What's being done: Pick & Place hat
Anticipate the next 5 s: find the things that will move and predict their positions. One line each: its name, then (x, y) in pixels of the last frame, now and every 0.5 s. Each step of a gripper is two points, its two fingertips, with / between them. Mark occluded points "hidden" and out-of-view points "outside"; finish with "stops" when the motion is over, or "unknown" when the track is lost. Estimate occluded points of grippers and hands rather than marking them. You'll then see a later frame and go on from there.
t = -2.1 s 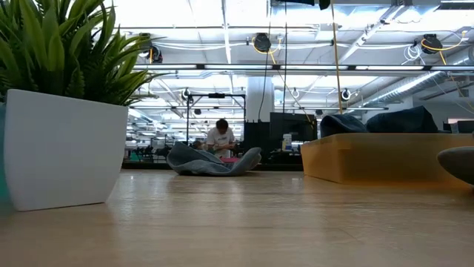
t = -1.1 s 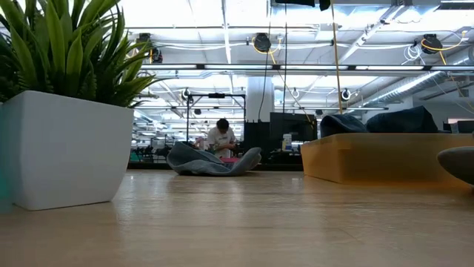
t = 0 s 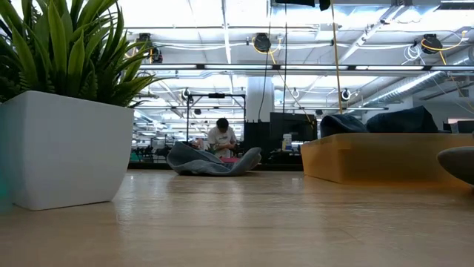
robot's left gripper: outside outside outside (68, 59)/(63, 58) (108, 51)/(107, 48) (146, 41)/(145, 35) (148, 61)/(150, 56) (149, 67)/(151, 61) (147, 70)/(149, 58) (143, 71)/(145, 51) (136, 69)/(136, 41)
robot's right gripper: outside outside/(277, 0) outside outside/(276, 3) (268, 9)/(279, 29) (270, 16)/(280, 33) (278, 21)/(284, 36) (310, 31)/(315, 46) outside outside outside/(332, 34)

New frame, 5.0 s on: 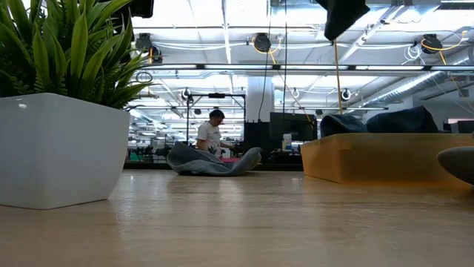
gray cap: (462, 165) (462, 165) (462, 165) (462, 165) (462, 165) (457, 159) (432, 132) (407, 105) (322, 43) (287, 9) (274, 2)
robot's left gripper: (136, 69)/(136, 41) (123, 69)/(121, 36) (121, 70)/(118, 39) (102, 77)/(103, 48) (103, 76)/(103, 47) (102, 76)/(105, 48) (102, 77)/(105, 48) (107, 78)/(109, 53) (118, 79)/(115, 61) (186, 39)/(186, 27) outside
robot's right gripper: outside/(332, 34) (454, 3)/(367, 50) outside/(423, 115) outside/(441, 131) outside/(452, 157) outside/(444, 164) outside (407, 111)/(407, 111) (326, 18)/(326, 18) (318, 3)/(318, 3) outside

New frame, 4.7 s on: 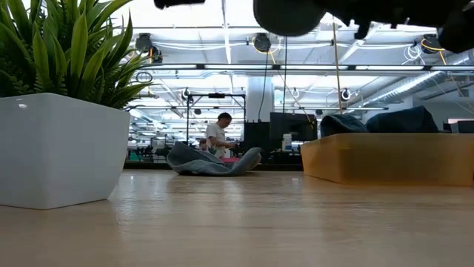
gray cap: (287, 4) (264, 1) (252, 16) (239, 30) (232, 33) (231, 33) (230, 33) (230, 32) (230, 26) (238, 17) (213, 23)
robot's left gripper: (207, 3)/outside outside outside outside (211, 5)/outside (206, 5)/(207, 0) outside outside outside outside outside
robot's right gripper: outside outside (284, 18)/(284, 18) (275, 33)/(275, 33) (267, 37)/(267, 37) (268, 36)/(268, 36) (267, 37)/(267, 37) (263, 28)/(266, 29) (257, 23)/(269, 30) (260, 1)/(276, 11) outside/(295, 8)

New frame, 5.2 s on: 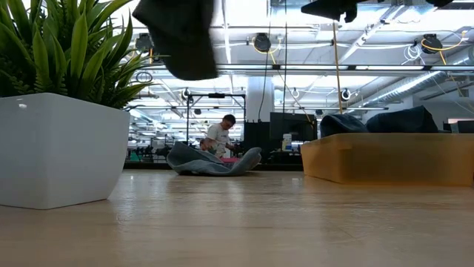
gray cap: (178, 30) (184, 22) (171, 16) (118, 42) (89, 57) hidden hidden hidden hidden hidden hidden
robot's left gripper: outside outside outside outside (102, 7)/(103, 6) outside outside outside outside outside outside
robot's right gripper: outside/(302, 10) outside/(307, 10) outside/(304, 13) (293, 0)/(304, 20) (293, 5)/(304, 23) (293, 8)/(305, 25) (293, 14)/(306, 30) (292, 13)/(306, 31) (292, 15)/(305, 33) (293, 21)/(306, 37) (293, 25)/(306, 39)

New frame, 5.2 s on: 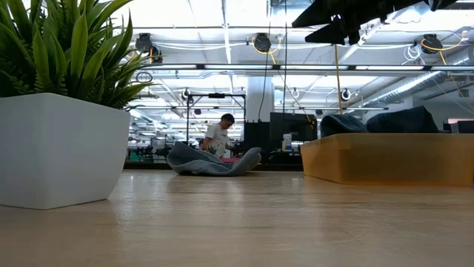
robot's left gripper: outside outside outside (35, 51)/(38, 41) (108, 35)/(119, 4) (162, 39)/(177, 13) (182, 42)/(197, 19) (189, 37)/(204, 17) (191, 37)/(205, 14) stops
robot's right gripper: (293, 25)/(306, 39) (294, 25)/(306, 40) (294, 26)/(306, 41) (294, 25)/(306, 40) (293, 19)/(299, 32) (292, 34)/(295, 31) (271, 10)/(286, 16) (253, 29)/(273, 45) (254, 75)/(272, 91) (247, 117)/(269, 131) (245, 144)/(269, 157)

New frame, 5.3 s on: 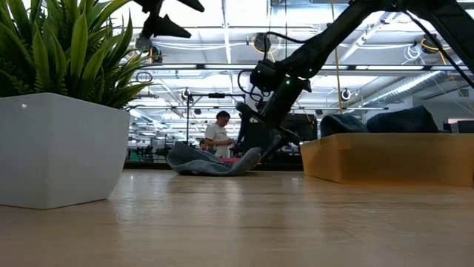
blue-gray denim cap: (212, 161) (212, 161) (211, 162) (218, 148) (236, 111) (251, 74) (250, 38) (250, 16) hidden hidden hidden
robot's left gripper: (193, 36)/(206, 11) (196, 32)/(208, 6) (196, 32)/(207, 6) (192, 38)/(203, 13) (194, 31)/(202, 2) (196, 5)/outside (196, 3)/outside outside outside outside outside
robot's right gripper: (240, 142)/(262, 156) (238, 150)/(262, 164) (242, 155)/(259, 165) (249, 156)/(250, 156) (253, 113)/(254, 113) (271, 51)/(271, 51) (280, 21)/(280, 21) outside outside outside outside

